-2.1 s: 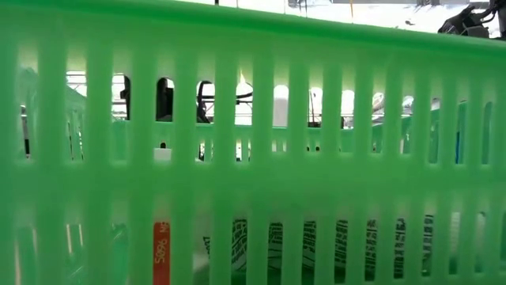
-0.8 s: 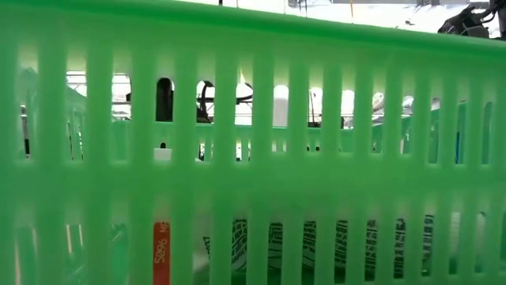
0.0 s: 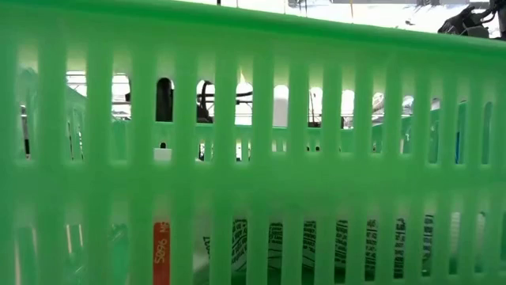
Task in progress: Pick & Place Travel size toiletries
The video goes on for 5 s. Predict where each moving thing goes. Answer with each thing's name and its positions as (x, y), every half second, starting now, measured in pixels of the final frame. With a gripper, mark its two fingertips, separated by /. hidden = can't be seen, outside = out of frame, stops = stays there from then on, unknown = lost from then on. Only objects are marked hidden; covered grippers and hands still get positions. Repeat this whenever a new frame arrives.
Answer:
white and grey tube: hidden hidden hidden (179, 108) hidden hidden hidden (227, 124) (242, 114) (251, 72) (290, 71)
left gripper: (162, 157)/(180, 157) (159, 149)/(178, 149) (156, 129)/(177, 129) (162, 107)/(183, 107) (162, 55)/(186, 55) (166, 40)/(190, 40) (195, 89)/(222, 98) (216, 124)/(242, 146) (224, 116)/(245, 140) (213, 89)/(207, 121) (225, 76)/(230, 101)

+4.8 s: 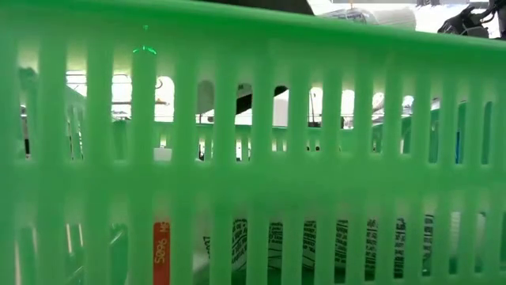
white and grey tube: (296, 55) (281, 93) hidden hidden hidden hidden hidden hidden hidden hidden hidden
white and red printed tube: (312, 240) (312, 240) (305, 242) (299, 243) stops
left gripper: (225, 79)/(212, 120) (225, 71)/(257, 71) outside outside outside outside outside outside outside (24, 148)/(61, 148) (24, 153)/(66, 153)

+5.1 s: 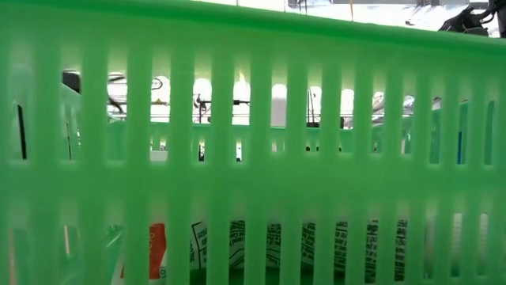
left gripper: (24, 154)/(67, 154) (26, 154)/(65, 154) (28, 154)/(63, 154) (91, 99)/(115, 99) (138, 75)/(162, 79) (171, 75)/(195, 82) (203, 69)/(227, 77) (219, 64)/(243, 72) outside outside outside
right gripper: outside outside outside outside outside outside outside (320, 24)/(340, 36) (318, 31)/(338, 40) (316, 36)/(336, 44) (329, 34)/(350, 42)

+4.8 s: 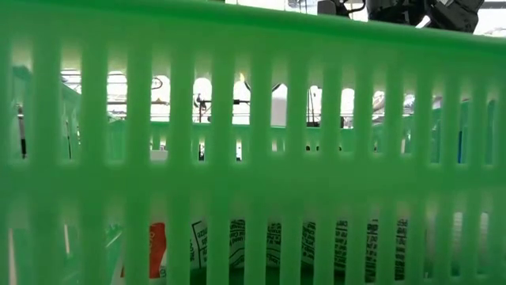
left gripper: outside outside outside outside outside (155, 86)/(187, 89) (142, 106)/(176, 108) (129, 127)/(164, 127) (138, 142)/(164, 142) (146, 146)/(166, 146) (146, 134)/(166, 134)
right gripper: (316, 36)/(336, 44) (348, 31)/(370, 41) (381, 27)/(404, 38) (411, 25)/(434, 36) (433, 30)/(452, 39) (446, 33)/(462, 40) (423, 24)/(438, 34) (399, 15)/(414, 28) (391, 15)/(406, 28) (387, 17)/(402, 29) (383, 19)/(399, 31)

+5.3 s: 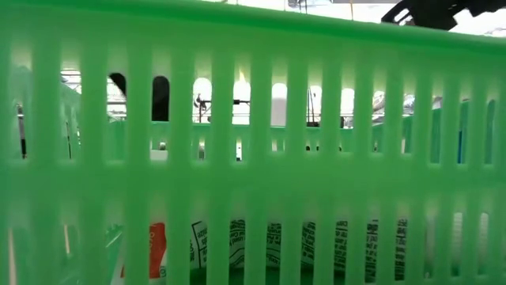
right gripper: (381, 21)/(397, 32) (339, 17)/(355, 28) (297, 14)/(313, 24) (290, 14)/(305, 24) (291, 14)/(307, 24) (292, 14)/(308, 24) (335, 19)/(353, 28) (388, 24)/(410, 34) (447, 34)/(466, 41) outside (459, 21)/(471, 33)

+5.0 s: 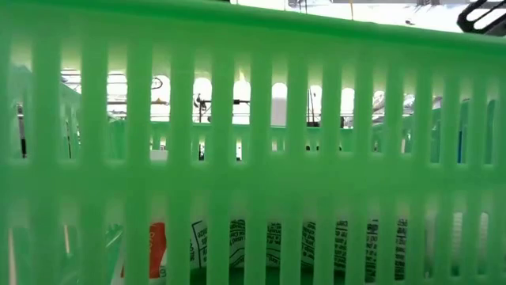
left gripper: outside outside (91, 131)/(126, 131) (83, 141)/(121, 141) (75, 150)/(115, 150) (71, 150)/(107, 150) (71, 154)/(99, 154) (71, 154)/(99, 154) outside outside outside
right gripper: (459, 21)/(471, 33) (468, 4)/(489, 22) (438, 2)/(451, 16) (434, 3)/(446, 17) (430, 4)/(440, 17) (429, 6)/(440, 20) (429, 7)/(440, 22) (429, 7)/(440, 22) (386, 9)/(400, 23) (343, 12)/(360, 23) (300, 14)/(320, 24)

